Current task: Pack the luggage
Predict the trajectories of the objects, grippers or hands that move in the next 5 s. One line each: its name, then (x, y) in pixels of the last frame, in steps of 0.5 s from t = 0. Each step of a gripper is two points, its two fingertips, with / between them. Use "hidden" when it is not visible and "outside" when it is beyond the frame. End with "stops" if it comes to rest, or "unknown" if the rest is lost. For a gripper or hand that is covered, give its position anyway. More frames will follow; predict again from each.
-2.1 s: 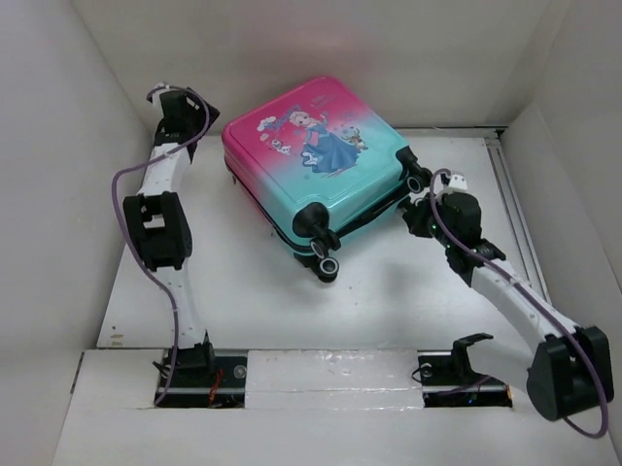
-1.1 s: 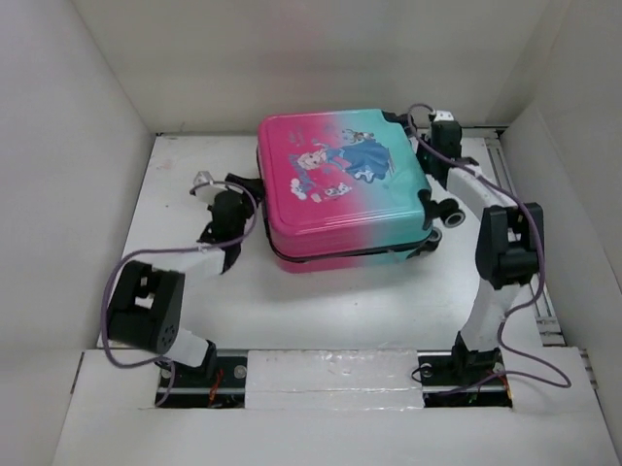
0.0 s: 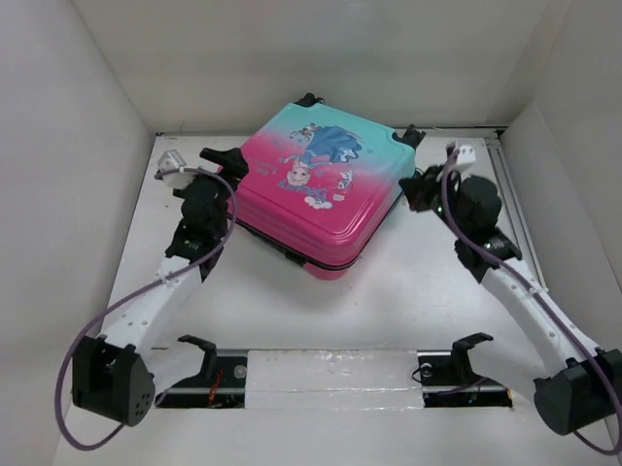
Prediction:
pink and teal suitcase: (319, 185) (319, 185) (319, 185) (321, 184) (326, 181) (329, 178) (328, 180) (326, 184) (346, 190) (369, 197) (373, 200)
robot's left gripper: (216, 173)/(238, 149) (233, 228)/(238, 224) (266, 260)/(278, 253) (277, 253)/(283, 250) (308, 254)/(312, 252) (323, 259)/(329, 257) (257, 228)/(277, 217) (194, 157)/(205, 134) (242, 197)/(251, 178) (277, 220)/(289, 204) (280, 209)/(296, 195)
robot's right gripper: (401, 179)/(401, 179) (363, 254)/(369, 250) (350, 263)/(357, 258) (349, 258)/(349, 258) (361, 271)/(361, 271) (330, 269)/(330, 269) (327, 273)/(327, 273) (327, 278)/(327, 278) (339, 284)/(339, 284) (305, 275)/(305, 275) (300, 279)/(300, 279)

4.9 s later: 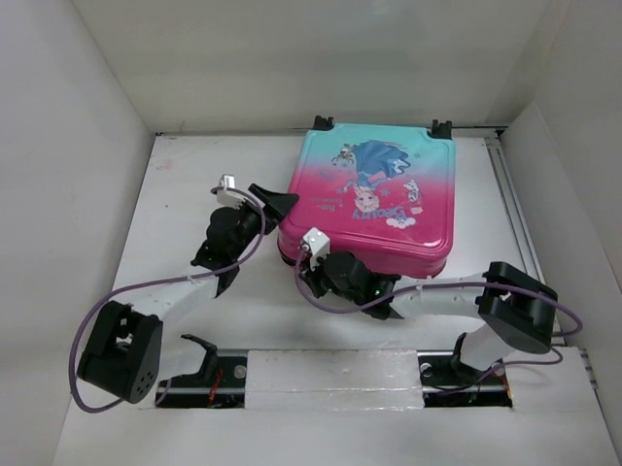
pink and teal suitcase: (370, 198) (384, 209) (387, 208) (387, 207) (392, 198) (400, 175) (410, 179) stops
robot's left gripper: (283, 208)/(297, 196) (274, 135)/(293, 115) (293, 150)/(310, 130) (318, 136)/(323, 124) (298, 134)/(298, 133) (283, 146)/(285, 138) (303, 124)/(314, 108) (305, 135)/(320, 117) (319, 140)/(332, 123) (326, 135)/(335, 118) (325, 129)/(327, 116)
robot's right gripper: (297, 276)/(297, 276) (326, 301)/(326, 301) (334, 302)/(334, 302) (334, 300)/(334, 300) (345, 288)/(345, 288) (374, 260)/(374, 260) (394, 266)/(394, 266) (385, 272)/(385, 272) (385, 270)/(399, 268) (385, 266)/(400, 264) (383, 260)/(385, 260)

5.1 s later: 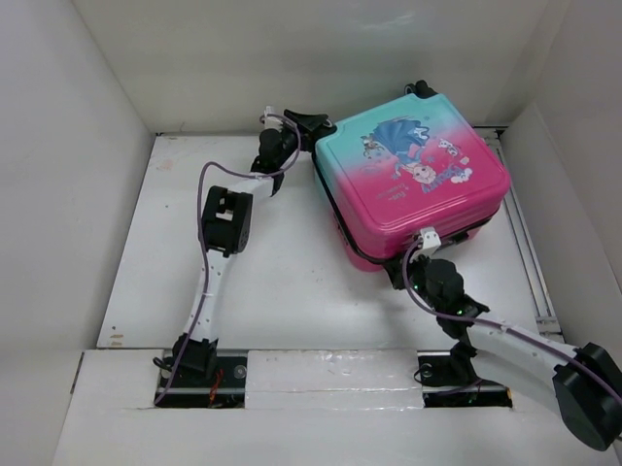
pink and teal suitcase: (409, 179) (367, 177) (353, 181) (352, 188) (354, 178) (366, 176) (399, 179) (414, 196) stops
robot's left gripper: (323, 130)/(326, 117) (265, 152)/(266, 140) (252, 159)/(253, 156) (252, 184)/(253, 183) (324, 234)/(325, 234) (347, 235)/(349, 235) (344, 228)/(346, 228) (276, 184)/(298, 170) (308, 142)/(322, 127) (315, 142)/(328, 124) (334, 147)/(340, 126)
robot's right gripper: (384, 259)/(384, 259) (388, 256)/(388, 256) (371, 274)/(371, 274) (365, 283)/(365, 283) (384, 262)/(384, 262) (382, 272)/(382, 272) (380, 276)/(380, 276) (374, 287)/(374, 287) stops

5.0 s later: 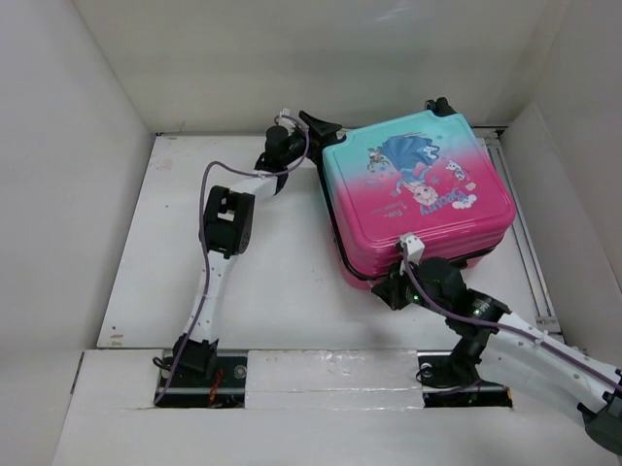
pink and teal suitcase: (414, 196) (414, 196) (375, 186) (340, 175) (328, 174) (326, 179) (326, 190) (317, 174) (329, 187) (321, 165) (321, 165)
robot's left gripper: (334, 147)/(340, 127) (335, 139)/(337, 126) (286, 151)/(288, 137) (246, 177)/(250, 162) (230, 183)/(237, 167) (222, 176)/(234, 164) (213, 194)/(224, 180) (218, 196)/(226, 182) (224, 198)/(231, 185) (239, 201)/(246, 190) (235, 199)/(242, 189)
robot's right gripper: (371, 289)/(371, 289) (371, 290)/(371, 290) (375, 276)/(375, 276) (385, 261)/(385, 261) (382, 258)/(382, 258) (392, 251)/(392, 251) (378, 278)/(378, 278) (388, 243)/(388, 243) (374, 276)/(374, 276) (349, 225)/(349, 225) (387, 235)/(397, 234)

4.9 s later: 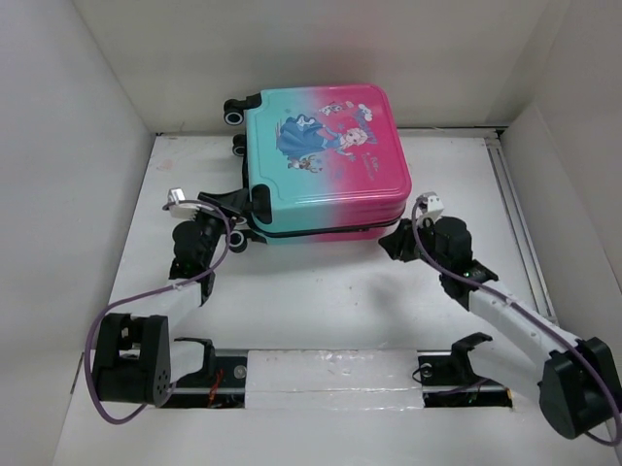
robot's left gripper: (238, 201)/(245, 190) (223, 151)/(224, 150) (224, 200)/(241, 180) (235, 211)/(248, 192) (241, 210)/(241, 188) (243, 199)/(240, 187) (238, 191)/(236, 179) (222, 171)/(222, 159) stops
robot's right gripper: (379, 239)/(388, 237) (392, 226)/(402, 225) (384, 236)/(392, 234) (376, 242)/(385, 240) (371, 247)/(379, 244) (370, 248)/(378, 245) (370, 247)/(379, 243) (382, 237)/(395, 234) (398, 224)/(410, 224) (387, 210)/(395, 206) (393, 210)/(394, 210)

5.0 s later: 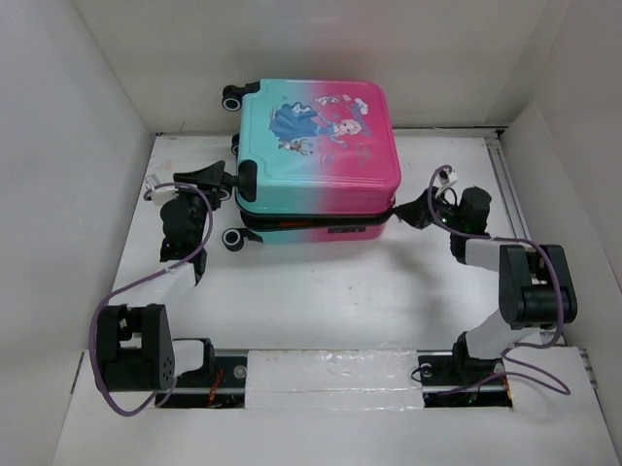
pink and teal suitcase: (313, 161) (315, 162) (313, 166) (307, 165) (308, 165) (325, 169) (340, 163) (359, 162) (358, 163) (358, 171) (362, 173)
robot's left gripper: (221, 175)/(222, 162) (223, 176)/(223, 164) (222, 175)/(222, 163) (204, 174)/(205, 162) (224, 195)/(226, 185) (217, 192)/(218, 182) (269, 204)/(274, 196) (296, 198)/(300, 191) (294, 206)/(301, 199) (276, 184)/(298, 171) (239, 188)/(247, 165)
robot's right gripper: (393, 209)/(394, 209) (390, 216)/(393, 215) (393, 221)/(393, 221) (379, 224)/(379, 224) (375, 254)/(375, 254) (349, 241)/(349, 241) (347, 232)/(347, 232) (328, 246)/(328, 246) (305, 244)/(305, 244) (323, 260)/(323, 260) (348, 259)/(348, 259)

